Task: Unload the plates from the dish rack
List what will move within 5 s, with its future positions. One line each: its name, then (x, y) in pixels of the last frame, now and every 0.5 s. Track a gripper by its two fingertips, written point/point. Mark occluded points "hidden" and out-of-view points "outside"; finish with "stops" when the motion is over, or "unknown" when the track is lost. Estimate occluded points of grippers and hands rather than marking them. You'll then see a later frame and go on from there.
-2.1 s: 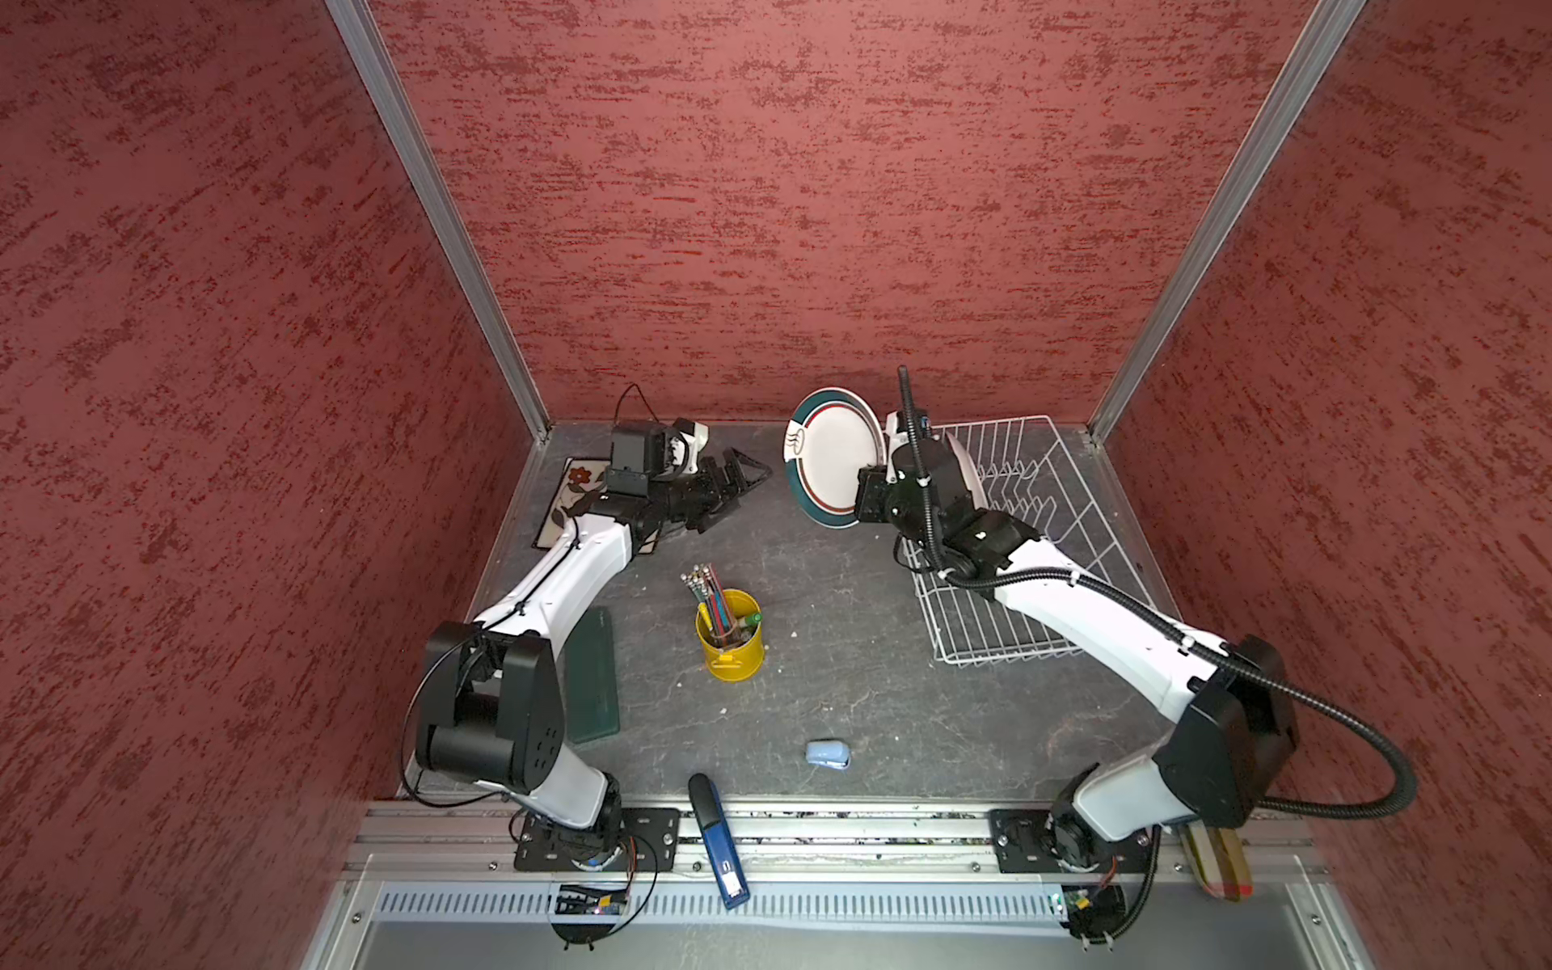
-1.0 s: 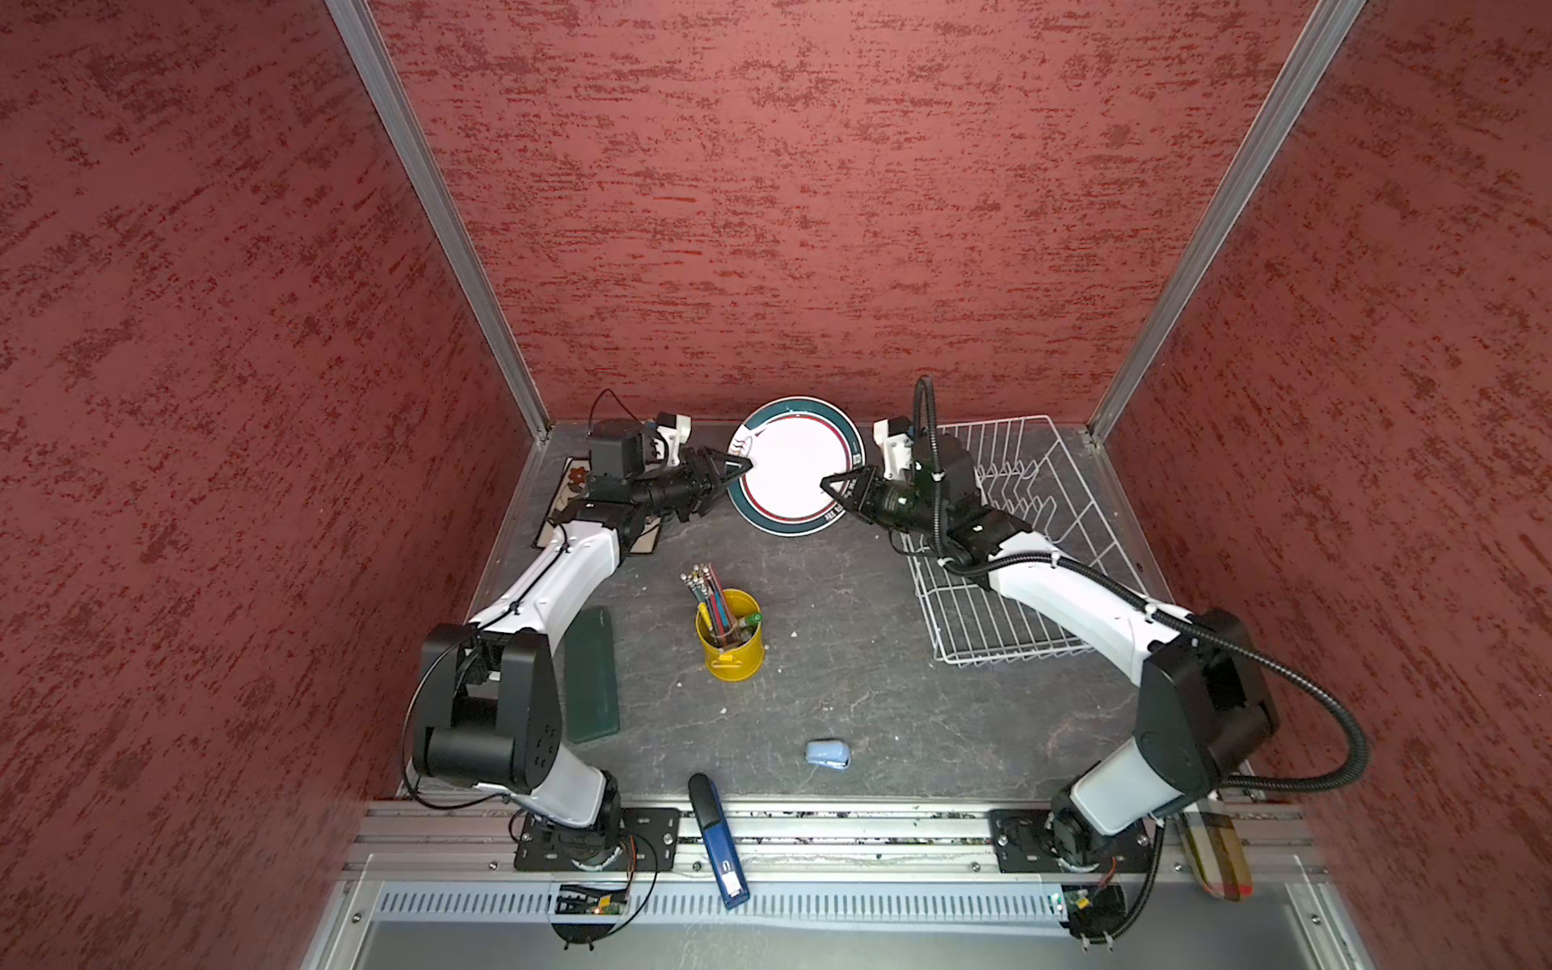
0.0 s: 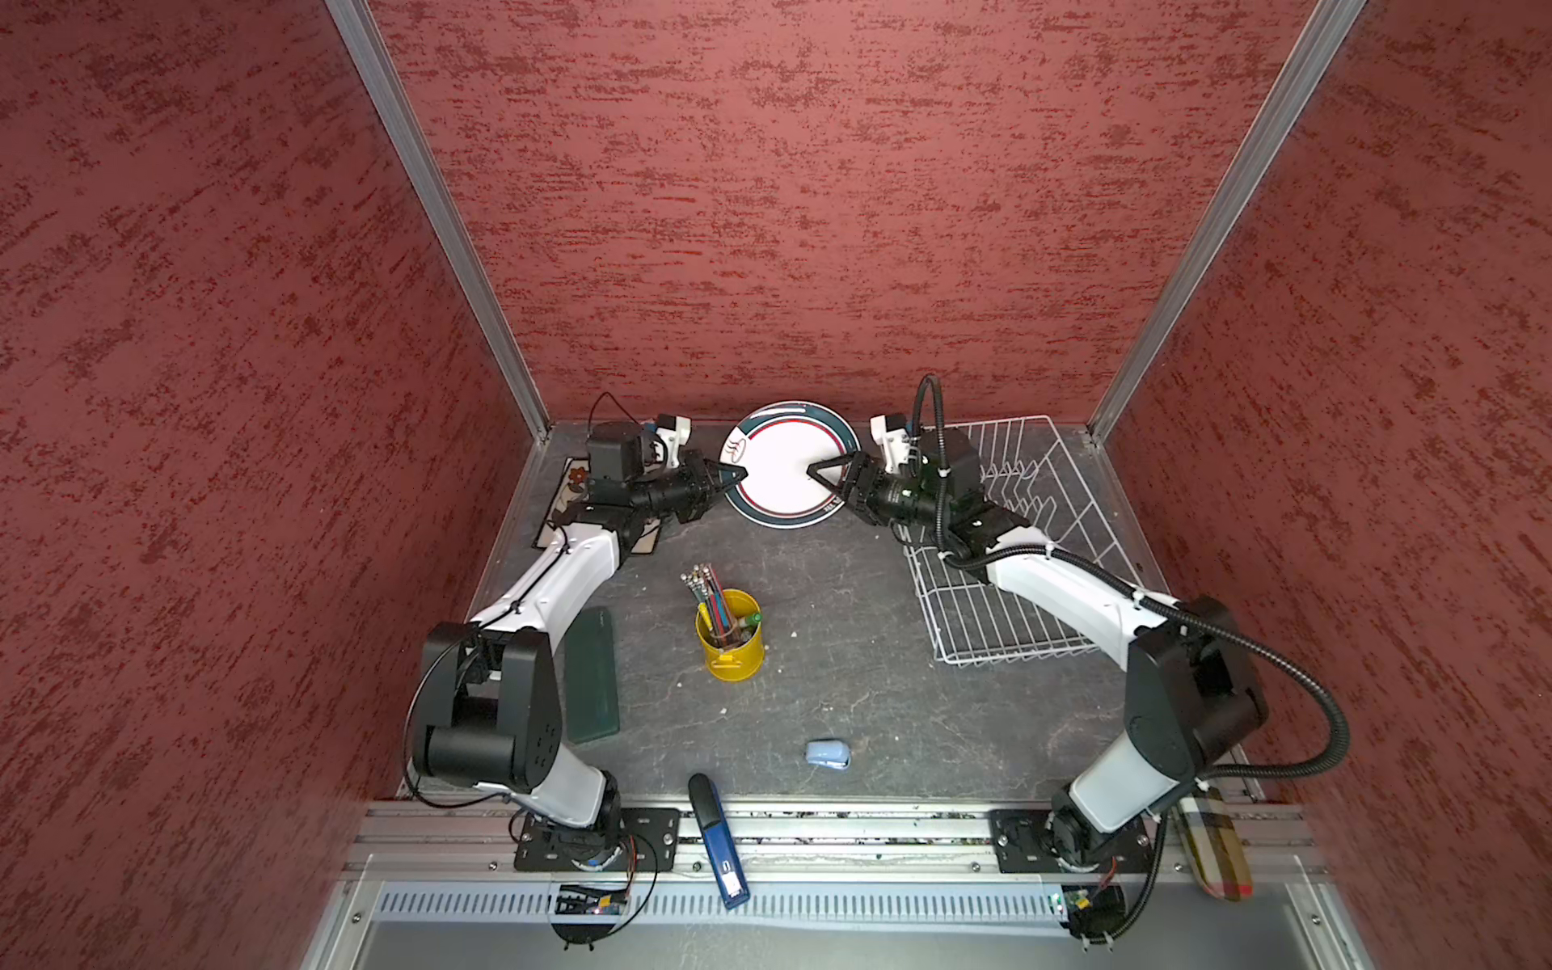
white plate with green and red rim: (791, 463) (785, 471) (777, 479) (768, 491) (766, 498) (766, 502) stops
robot's left gripper: (744, 474)/(746, 472) (739, 478)/(740, 476) (731, 488)/(732, 485) (726, 498)/(728, 496) (725, 504)/(727, 502) (727, 507)/(729, 505) (729, 512)/(731, 510) (727, 514)/(734, 507) (718, 520)/(740, 499) (712, 525)/(739, 501) (703, 499)/(733, 475)
robot's right gripper: (810, 469)/(827, 487) (814, 468)/(836, 488) (833, 466)/(861, 485) (850, 467)/(885, 483) (860, 470)/(898, 485) (864, 477)/(904, 491) (866, 476)/(906, 491) (866, 481)/(907, 496) (868, 482)/(909, 497) (871, 484)/(915, 499) (918, 483)/(977, 492)

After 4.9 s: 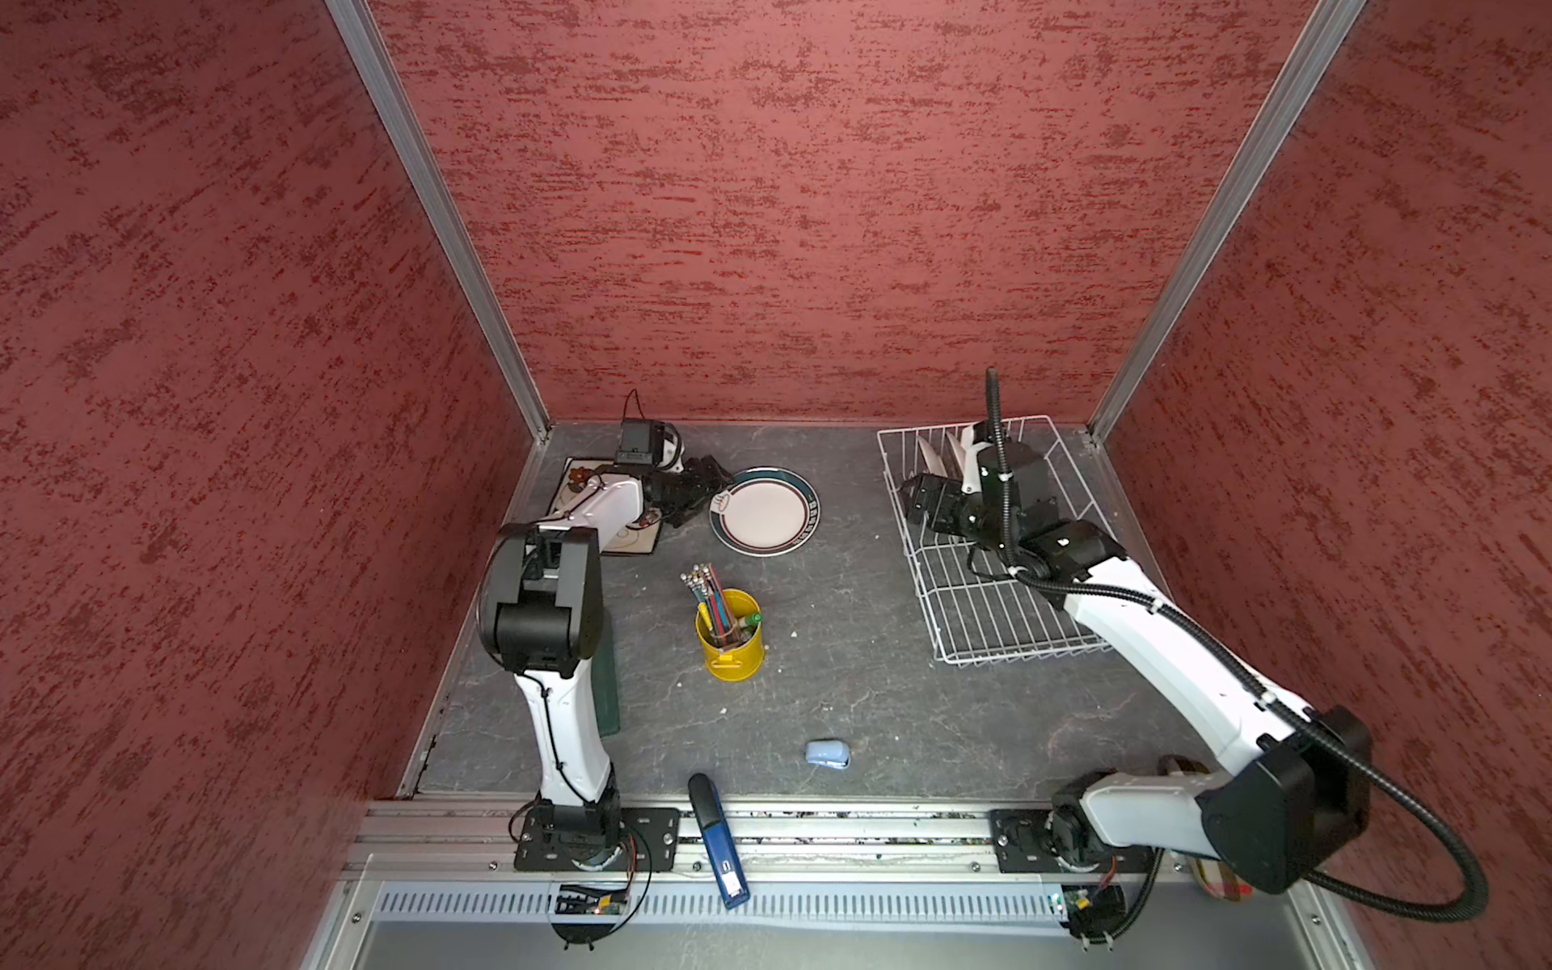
robot's left gripper: (705, 506)/(735, 481) (701, 479)/(736, 458) (716, 485)/(755, 467) (723, 487)/(762, 470) stops
robot's right gripper: (903, 487)/(957, 497) (951, 479)/(1013, 486) (931, 482)/(980, 486) (927, 494)/(968, 491) (929, 494)/(963, 489) stops

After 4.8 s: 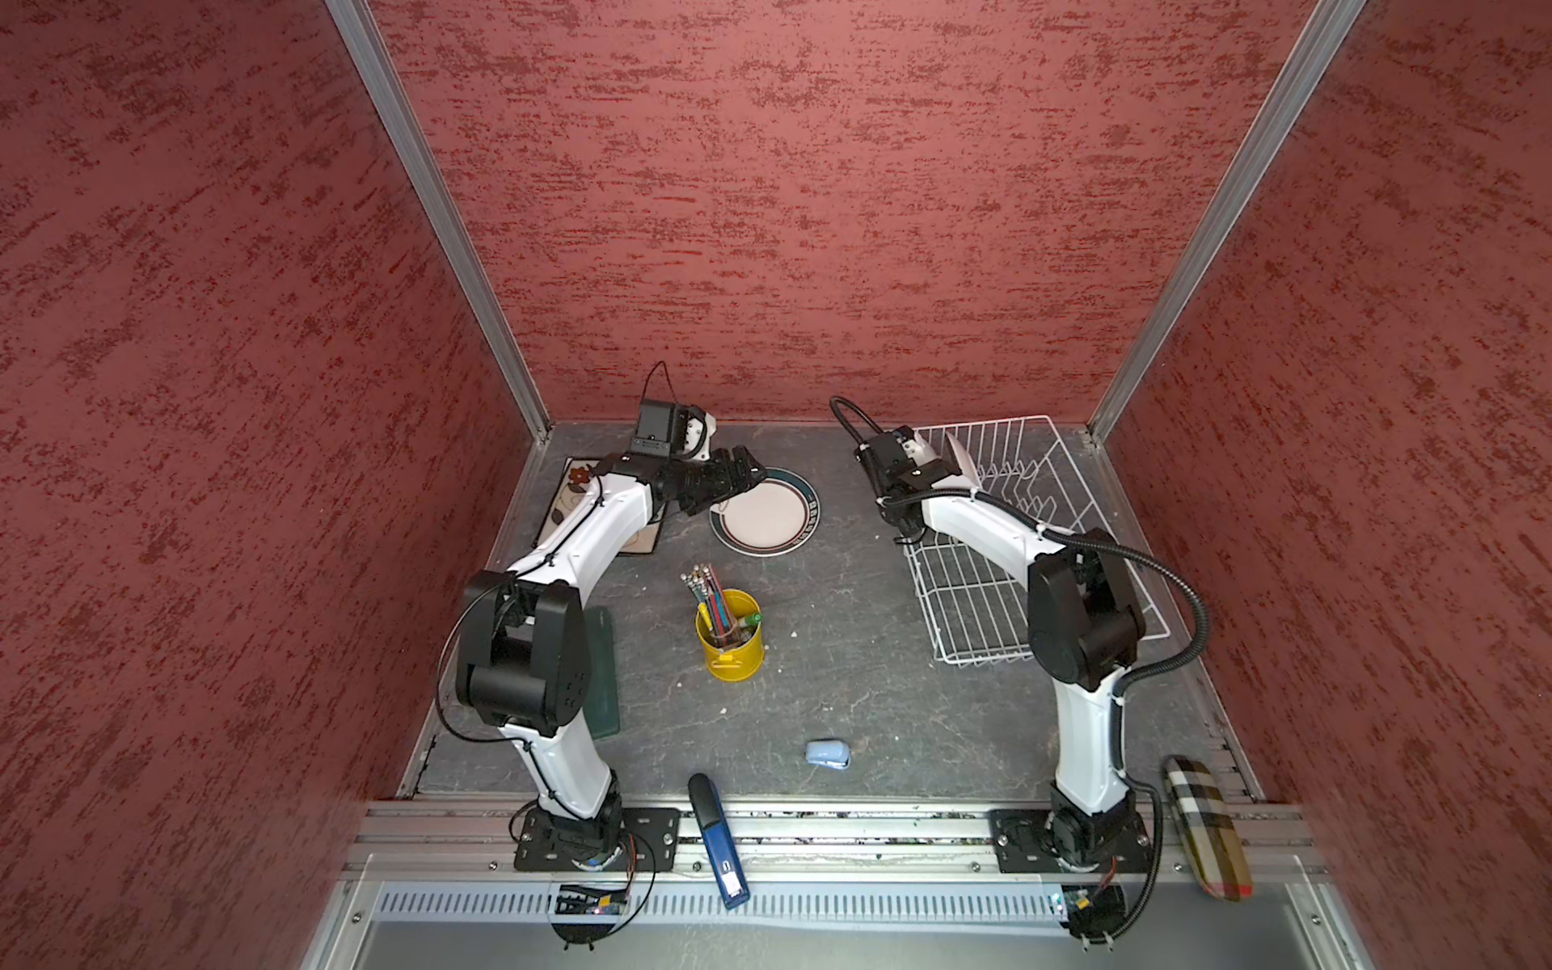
white plate with orange sunburst: (936, 473) (936, 473) (936, 473) (934, 471) (934, 469) (933, 467) (931, 464) (929, 459) (920, 450) (914, 436) (880, 438)
robot's right gripper: (941, 494)/(954, 488) (944, 493)/(954, 489) (947, 490)/(953, 488) (946, 488)/(951, 486) (946, 487)/(950, 485) (946, 484)/(950, 482) (947, 480)/(952, 478) (947, 474)/(952, 472) (937, 459)/(941, 457) (934, 433)/(939, 431) (910, 438)/(916, 438)

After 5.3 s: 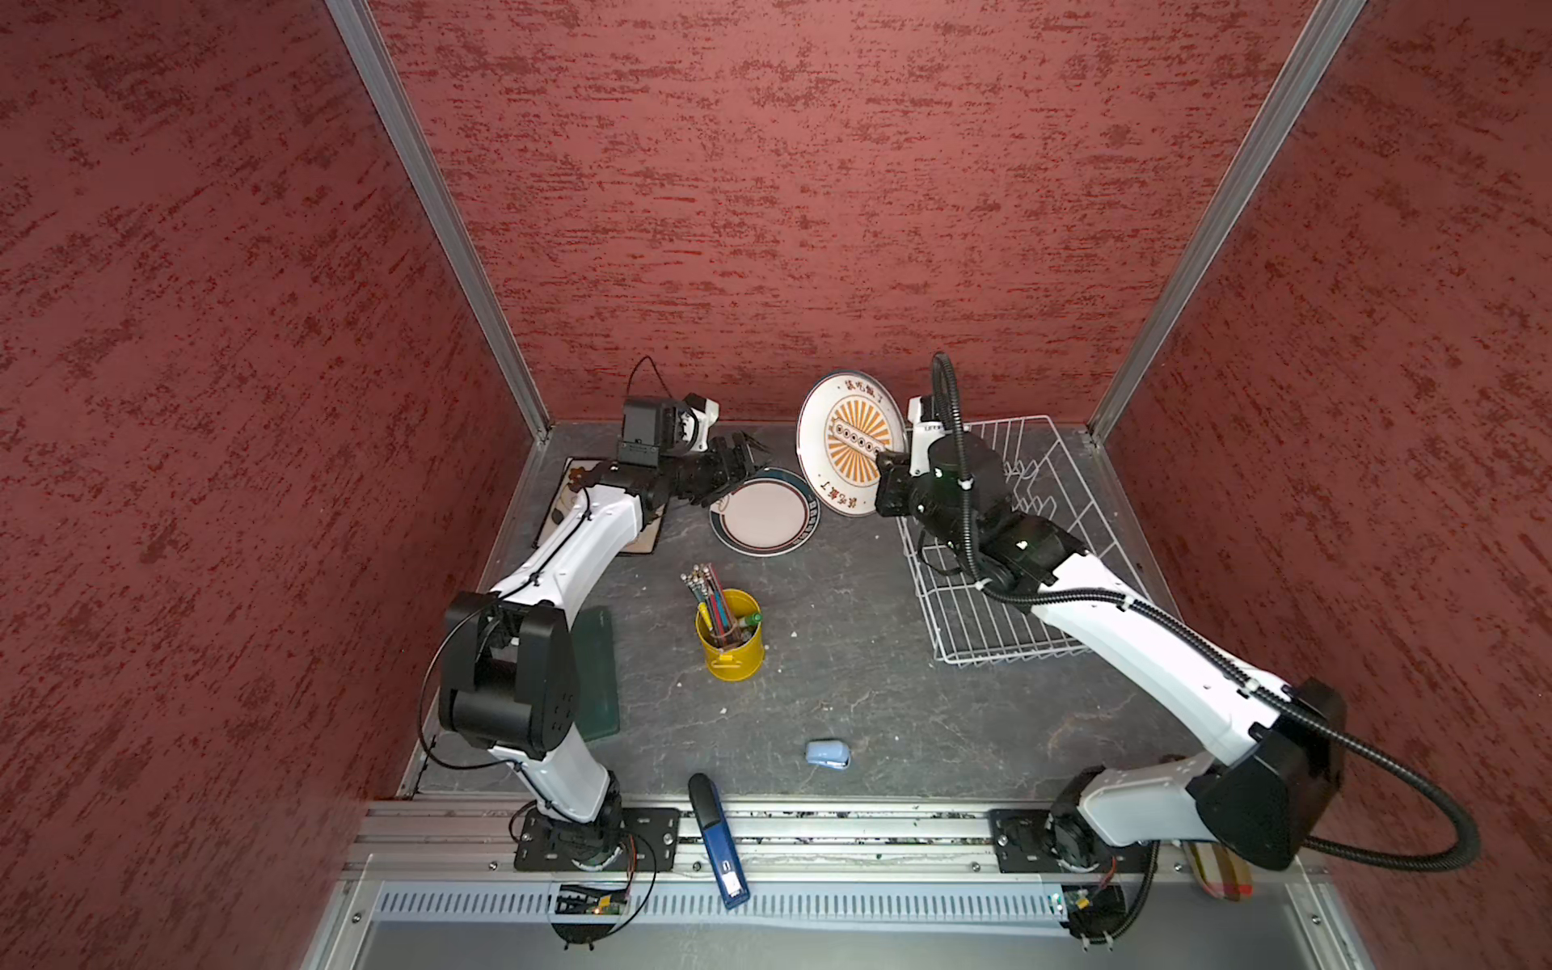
white plate with orange sunburst: (851, 444) (858, 442) (837, 448) (816, 454) (809, 459) (806, 461) (792, 462) (777, 462) (770, 473) (766, 494) (766, 502)
robot's left gripper: (743, 478)/(776, 456) (752, 478)/(780, 455) (759, 469)/(781, 448) (762, 467)/(777, 451) (767, 461)/(773, 454) (768, 456)/(770, 455) (758, 461)/(760, 460) (736, 459)/(737, 457) (732, 472)/(734, 470) (731, 497)/(733, 494) (731, 503)/(733, 501)
robot's right gripper: (879, 457)/(884, 457) (881, 459)/(885, 460) (857, 465)/(860, 467) (843, 469)/(845, 471) (837, 474)/(839, 476) (833, 474)/(837, 480) (831, 460)/(848, 482) (843, 454)/(864, 478) (855, 457)/(880, 480) (863, 462)/(890, 485) (870, 466)/(898, 488)

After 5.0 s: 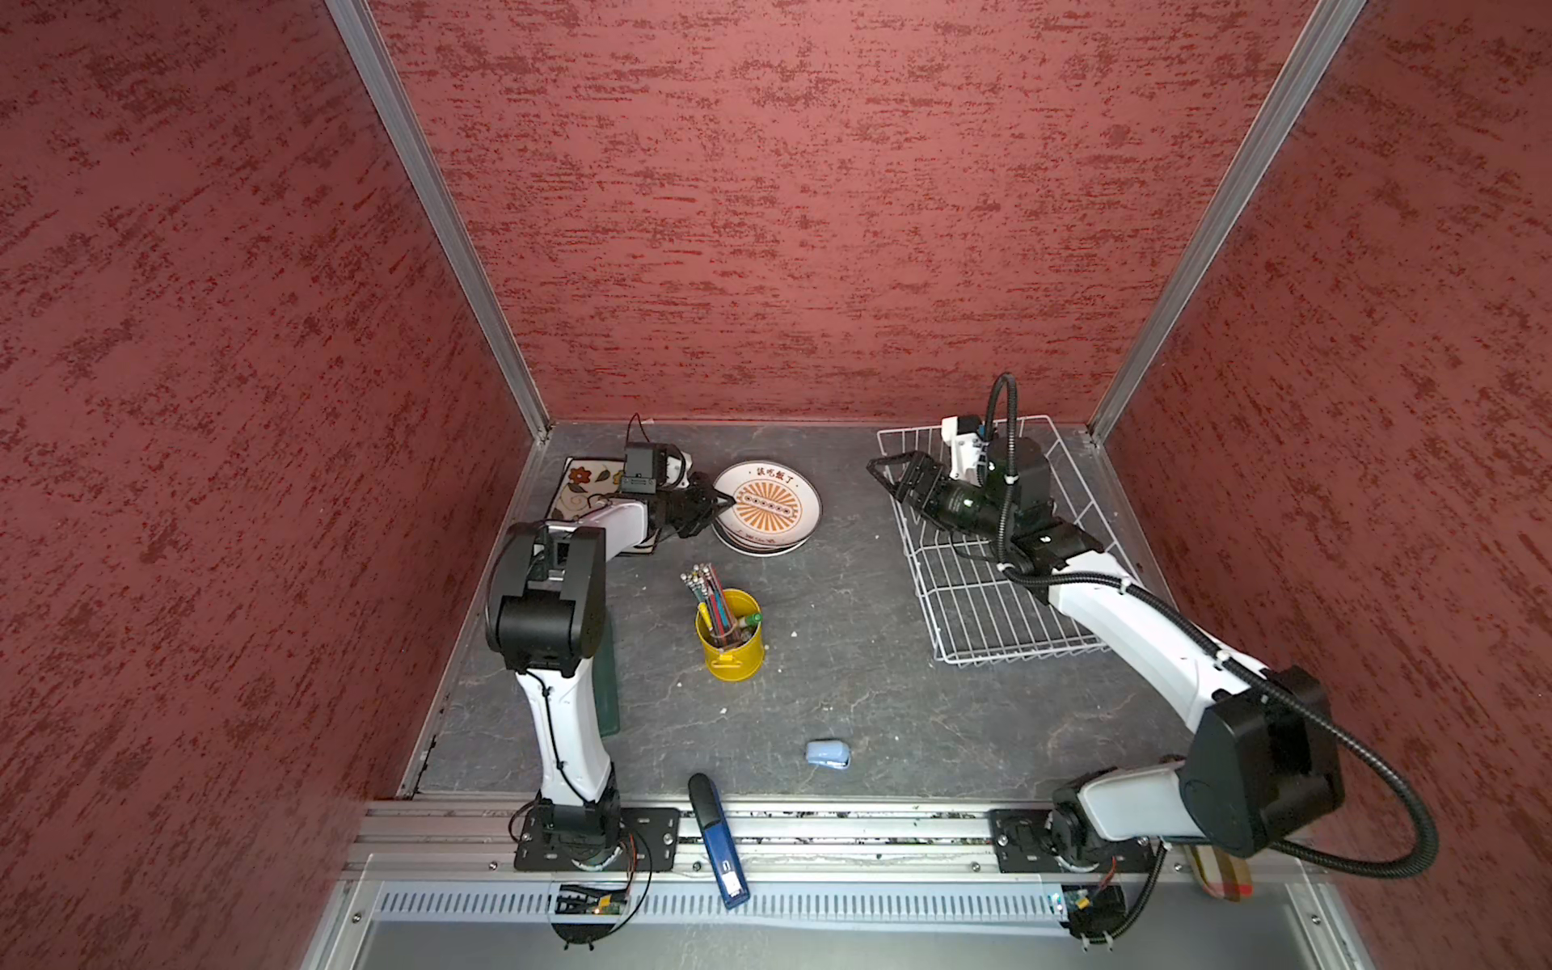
robot's left gripper: (731, 503)/(733, 501) (732, 505)/(734, 503) (730, 510)/(733, 507) (726, 510)/(733, 503) (716, 510)/(735, 494) (715, 515)/(742, 500) (705, 512)/(737, 498) (700, 515)/(734, 503) (705, 481)/(742, 472) (722, 474)/(758, 462) (757, 477)/(788, 461)
robot's right gripper: (870, 466)/(898, 488) (871, 468)/(900, 490) (870, 468)/(900, 490) (870, 469)/(900, 491) (871, 469)/(901, 491) (871, 472)/(902, 493) (874, 472)/(906, 494) (890, 479)/(930, 498) (953, 498)/(1018, 504) (957, 515)/(1018, 508) (959, 511)/(1004, 501)

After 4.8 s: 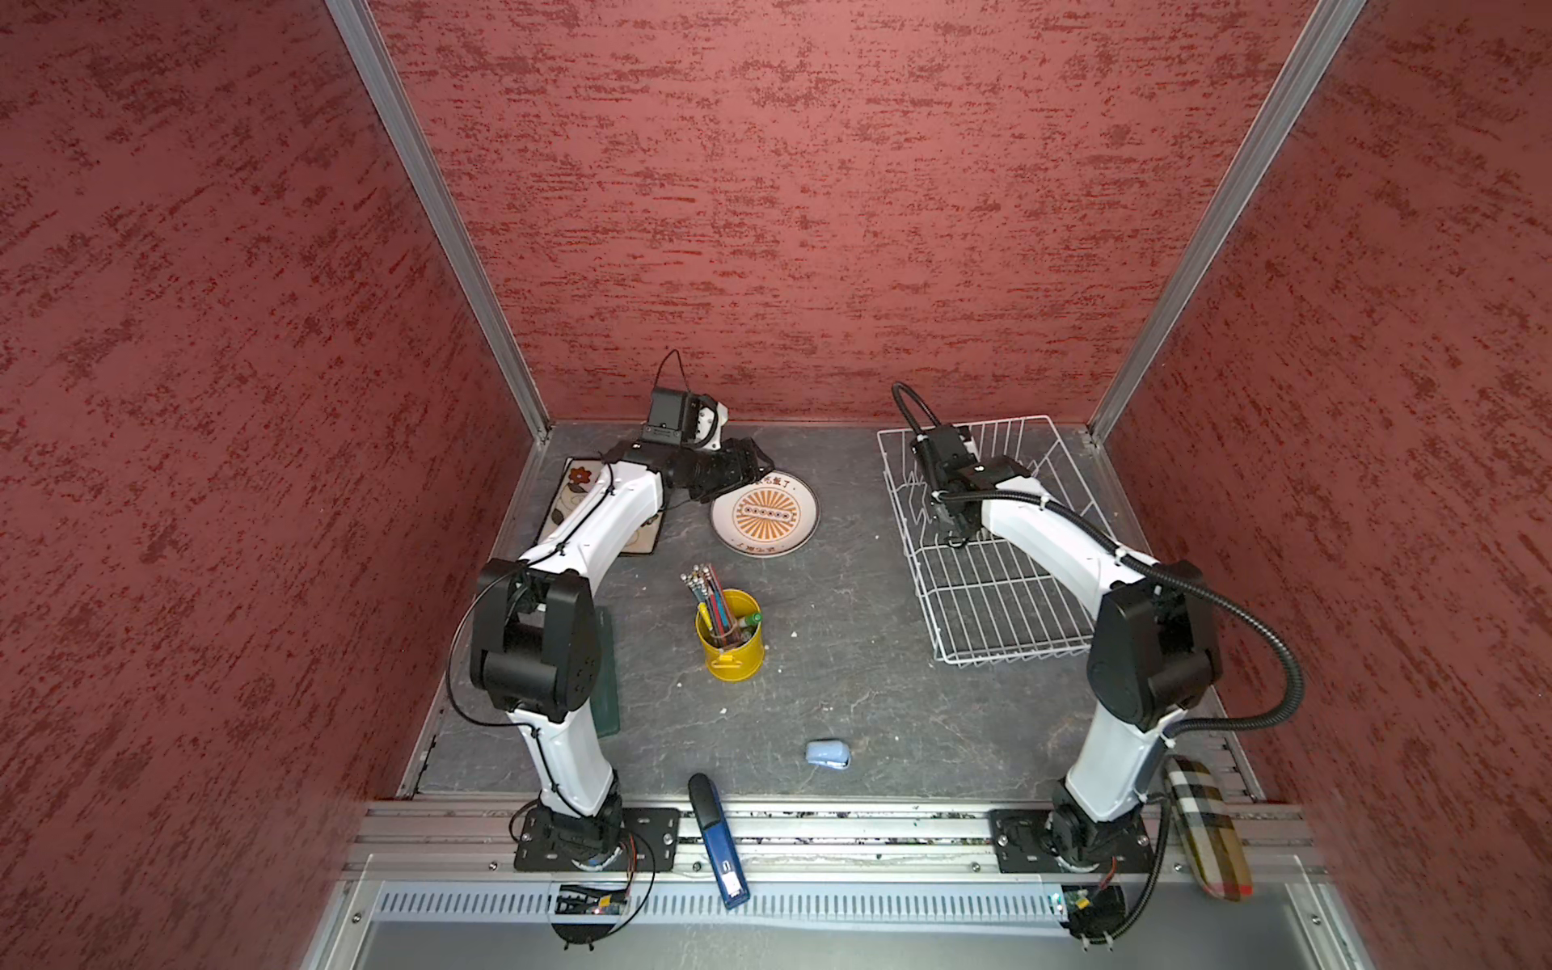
white plate: hidden (965, 470) (965, 470) (965, 470) (965, 470) (965, 470) (965, 467) (965, 463) (968, 456) (970, 448) (972, 433)
robot's left gripper: (739, 480)/(773, 466) (773, 473)/(801, 454) stops
robot's right gripper: (956, 511)/(1008, 501) (964, 507)/(1002, 496) (967, 496)/(992, 488) (971, 493)/(984, 488) (973, 492)/(981, 489) (979, 487)/(983, 486) (983, 484)/(986, 483) (982, 482)/(985, 481) (985, 474)/(988, 474) (987, 467)/(990, 466) (985, 450)/(987, 449)

